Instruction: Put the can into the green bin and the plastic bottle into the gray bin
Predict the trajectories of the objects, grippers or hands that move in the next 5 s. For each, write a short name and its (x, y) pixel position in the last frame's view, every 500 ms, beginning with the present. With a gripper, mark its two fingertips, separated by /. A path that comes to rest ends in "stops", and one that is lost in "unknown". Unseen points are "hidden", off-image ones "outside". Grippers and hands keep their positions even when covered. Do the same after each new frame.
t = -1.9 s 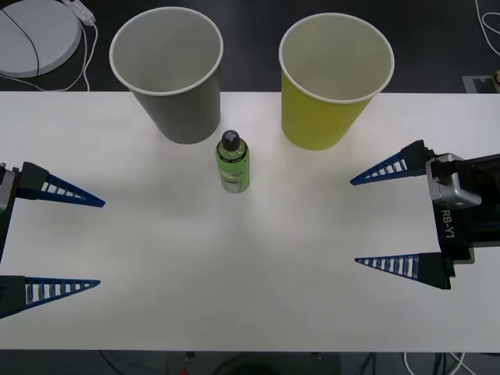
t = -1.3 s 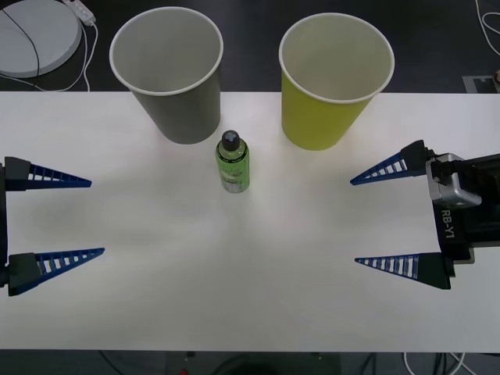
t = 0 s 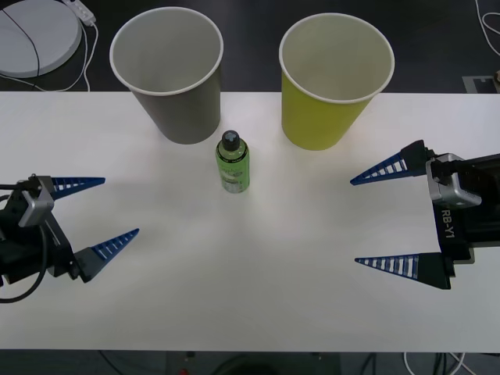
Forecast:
robot's left gripper: (136, 231)/(106, 183) (148, 225)/(118, 181) (165, 223)/(134, 180) (178, 215)/(148, 175) (192, 208)/(162, 169) (205, 195)/(175, 157) (223, 194)/(192, 156) (230, 184)/(200, 147) (237, 179)/(206, 143) (241, 178)/(209, 143) (247, 174)/(215, 139)

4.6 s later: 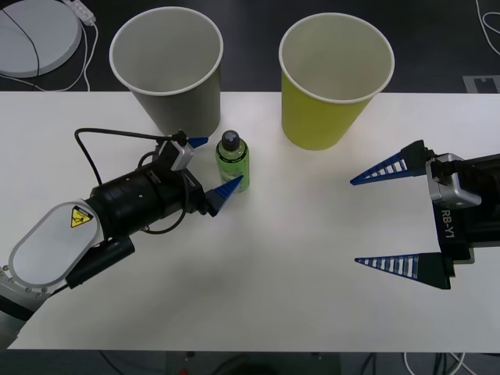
green plastic bottle with black cap: (233, 163) (233, 163) (233, 163) (233, 163) (233, 162) (232, 161) (225, 161) (216, 166) (205, 166) (194, 166) (173, 162)
robot's left gripper: (241, 178)/(209, 143) (249, 173)/(218, 138) (258, 169)/(226, 135) (263, 167)/(230, 134) (258, 161)/(236, 138) (251, 154)/(242, 145) (242, 155)/(234, 146) (233, 161)/(225, 151) (224, 161)/(215, 152) (214, 161)/(206, 152) (201, 156)/(192, 145)

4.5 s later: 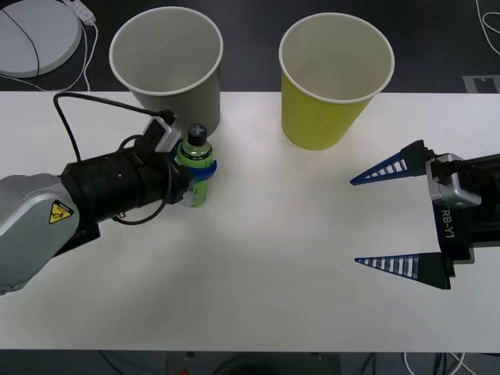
green plastic bottle with black cap: (194, 166) (171, 161) (149, 156) (118, 138) (96, 123) (73, 113) (33, 88) (22, 61) (47, 40) (74, 17) (111, 3)
robot's left gripper: (214, 161)/(205, 151) (199, 155)/(190, 145) (173, 150)/(164, 139) (143, 131)/(133, 121) (122, 116)/(111, 106) (101, 107)/(89, 97) (61, 80)/(49, 69) (51, 53)/(40, 40) (84, 33)/(73, 21) (109, 7)/outside outside

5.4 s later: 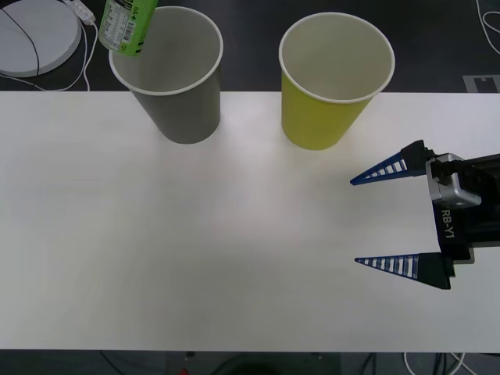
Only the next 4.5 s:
green plastic bottle with black cap: (137, 2) (166, 20) (184, 56) (179, 65) (169, 73) (162, 78) stops
robot's left gripper: outside outside outside outside (195, 9)/outside (171, 31)/outside (150, 60)/(115, 14) (148, 100)/(116, 54) (137, 139)/(116, 87) (108, 180)/(99, 118)

